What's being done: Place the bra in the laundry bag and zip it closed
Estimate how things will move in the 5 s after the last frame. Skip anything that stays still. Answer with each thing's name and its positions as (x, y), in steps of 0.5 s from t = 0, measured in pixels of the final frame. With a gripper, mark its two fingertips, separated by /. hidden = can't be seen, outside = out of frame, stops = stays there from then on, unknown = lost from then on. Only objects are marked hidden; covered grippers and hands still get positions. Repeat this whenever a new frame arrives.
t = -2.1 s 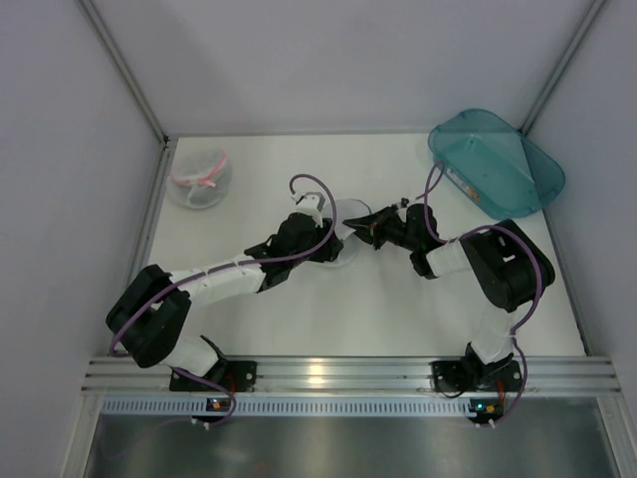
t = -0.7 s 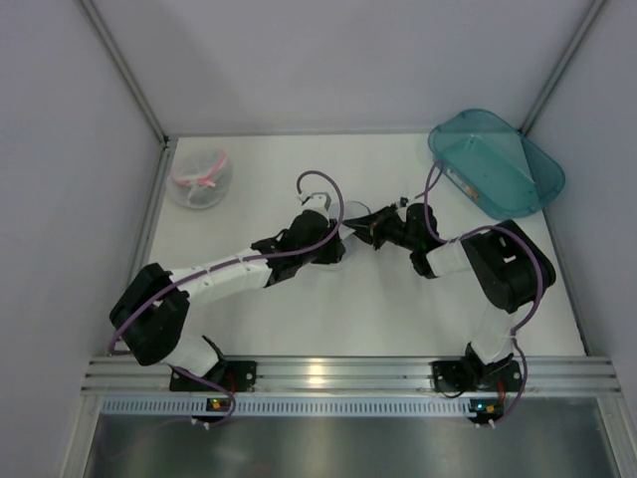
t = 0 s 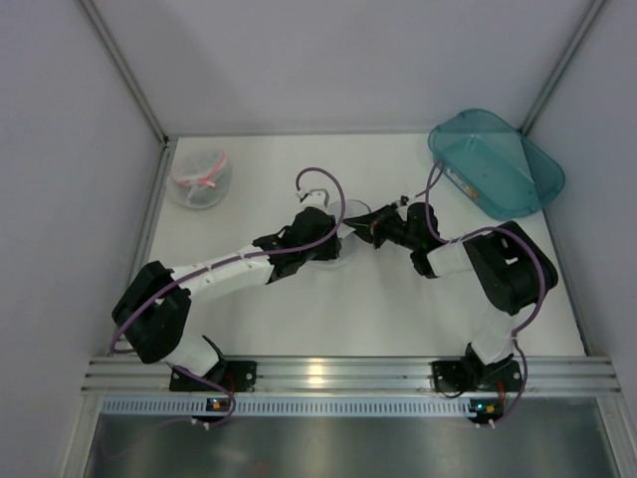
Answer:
robot's left gripper: (330, 245)/(340, 245) (333, 245)/(336, 245) (331, 250)/(334, 250) (330, 264)/(331, 264) (329, 258)/(336, 259) (335, 242)/(346, 243) (323, 240)/(335, 242) (324, 251)/(338, 253) (323, 249)/(336, 250) (326, 246)/(330, 246) (322, 249)/(326, 249)

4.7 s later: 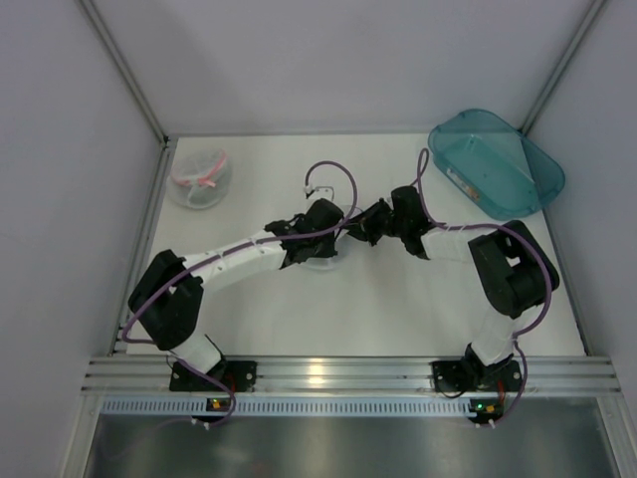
white mesh laundry bag with dark zipper: (326, 237) (333, 233) (339, 229) (332, 234) (325, 240) (322, 244) (320, 249) (319, 251) (318, 253) (316, 255) (313, 258)
robot's left gripper: (326, 246)/(330, 247) (321, 251)/(325, 251) (319, 262)/(319, 262) (345, 252)/(344, 265) (336, 271)/(328, 279) (335, 258)/(328, 264) (328, 259)/(322, 264) (327, 259)/(320, 266) (332, 259)/(325, 266) (331, 261)/(330, 262) (325, 262)/(323, 263)
robot's right gripper: (338, 227)/(338, 227) (336, 229)/(337, 229) (348, 216)/(348, 217) (342, 221)/(342, 221) (336, 227)/(336, 228) (332, 234)/(333, 235) (331, 237)/(331, 237) (330, 237)/(330, 238) (328, 239)/(328, 240) stops

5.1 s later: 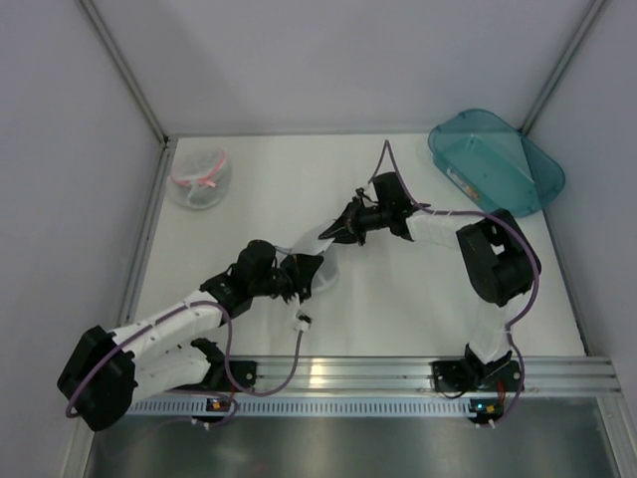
white mesh laundry bag with dark zipper: (312, 257) (306, 256) (309, 253) (310, 252) (310, 253) (314, 247) (323, 233) (332, 224) (328, 228) (326, 230) (324, 233)
robot's left gripper: (323, 262)/(322, 263) (319, 270)/(317, 271) (323, 264)/(322, 265) (328, 253)/(326, 255) (328, 251)/(327, 253) (317, 266)/(317, 266) (327, 237)/(327, 237) (339, 246)/(343, 251) (326, 231)/(332, 232) (331, 225)/(337, 225) (331, 229)/(331, 229)
robot's right gripper: (322, 237)/(322, 238) (323, 219)/(330, 231) (330, 228)/(345, 246) (331, 234)/(338, 245) (321, 243)/(321, 243) (329, 222)/(329, 223) (336, 219)/(337, 219) (340, 206)/(340, 207) (334, 212)/(334, 213) (332, 214)/(333, 215) (332, 218)/(332, 219)

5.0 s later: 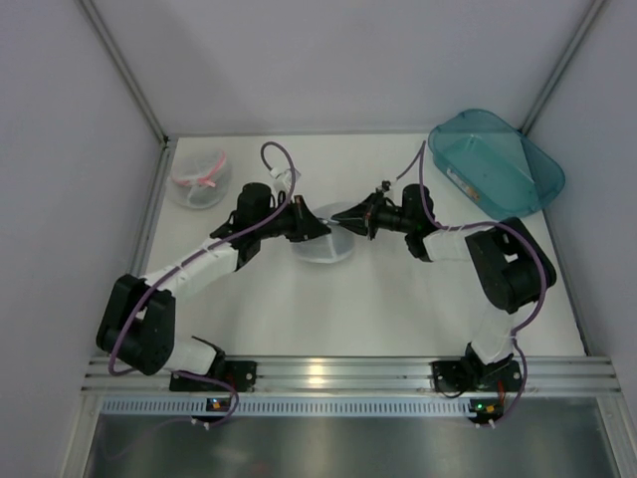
white mesh laundry bag with dark zipper: (324, 233) (327, 231) (320, 241) (322, 244) (322, 246) (321, 247) (320, 248) (320, 250) (316, 248) (312, 251) (316, 255)
robot's left gripper: (330, 229)/(330, 229) (311, 244)/(311, 244) (313, 247)/(313, 247) (316, 260)/(316, 260) (318, 270)/(318, 270) (316, 271)/(316, 271) (314, 271)/(314, 271) (309, 271)/(309, 271) (293, 268)/(293, 268) (300, 270)/(300, 270) (305, 274)/(305, 274)
robot's right gripper: (332, 219)/(332, 219) (332, 223)/(333, 223) (340, 220)/(353, 230) (371, 235)/(380, 213) (349, 265)/(348, 248) (329, 272)/(326, 257) (324, 264)/(322, 250) (321, 261)/(321, 260) (330, 260)/(330, 258) (334, 236)/(333, 218) (319, 274)/(315, 257)

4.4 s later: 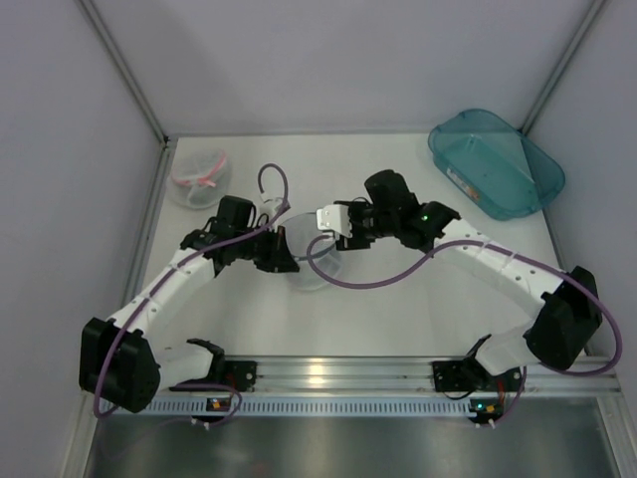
white mesh laundry bag with dark zipper: (312, 251) (315, 255) (319, 258) (322, 262) (324, 260) (324, 263) (318, 269) (322, 266) (323, 266) (326, 271) (329, 264)
robot's left gripper: (299, 269)/(299, 269) (305, 273)/(305, 273) (305, 275)/(305, 275) (300, 273)/(300, 273) (307, 271)/(307, 271) (312, 270)/(312, 270) (309, 269)/(309, 269) (304, 268)/(304, 268) (307, 270)/(307, 270) (307, 270)/(307, 270) (299, 266)/(299, 266)
robot's right gripper: (339, 239)/(338, 220) (321, 272)/(316, 255) (314, 267)/(312, 263) (332, 268)/(331, 268) (347, 262)/(342, 239) (328, 273)/(323, 253) (326, 262)/(326, 262) (351, 257)/(347, 241) (327, 265)/(322, 244) (316, 261)/(316, 260) (341, 249)/(341, 249)

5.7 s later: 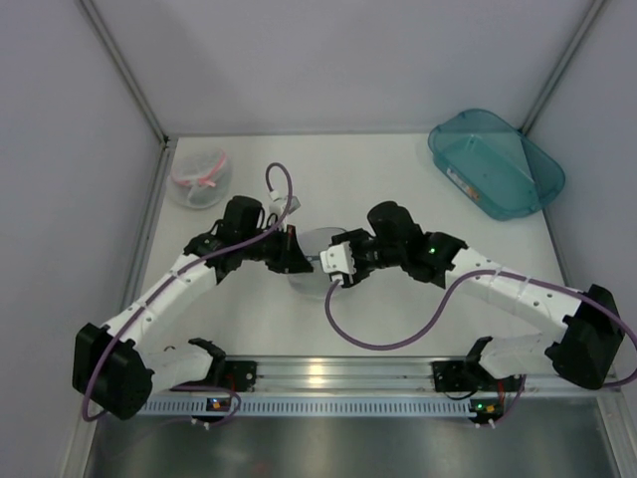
white mesh laundry bag with dark zipper: (320, 263) (321, 261) (322, 259) (325, 257) (325, 257) (325, 258) (328, 263) (328, 255) (324, 226) (308, 188) (277, 171)
robot's left gripper: (313, 269)/(313, 269) (316, 270)/(316, 270) (313, 268)/(313, 268) (309, 264)/(309, 264) (312, 264)/(312, 264) (313, 263)/(313, 263) (313, 266)/(313, 266) (305, 261)/(305, 261) (293, 247)/(304, 248) (220, 187)/(239, 179) (203, 190)/(223, 180)
robot's right gripper: (334, 268)/(330, 247) (325, 265)/(322, 250) (332, 257)/(332, 257) (356, 246)/(355, 244) (338, 253)/(335, 227) (321, 268)/(318, 249) (327, 256)/(326, 255) (339, 250)/(339, 250) (344, 235)/(344, 235) (305, 155)/(305, 155) (268, 184)/(268, 183)

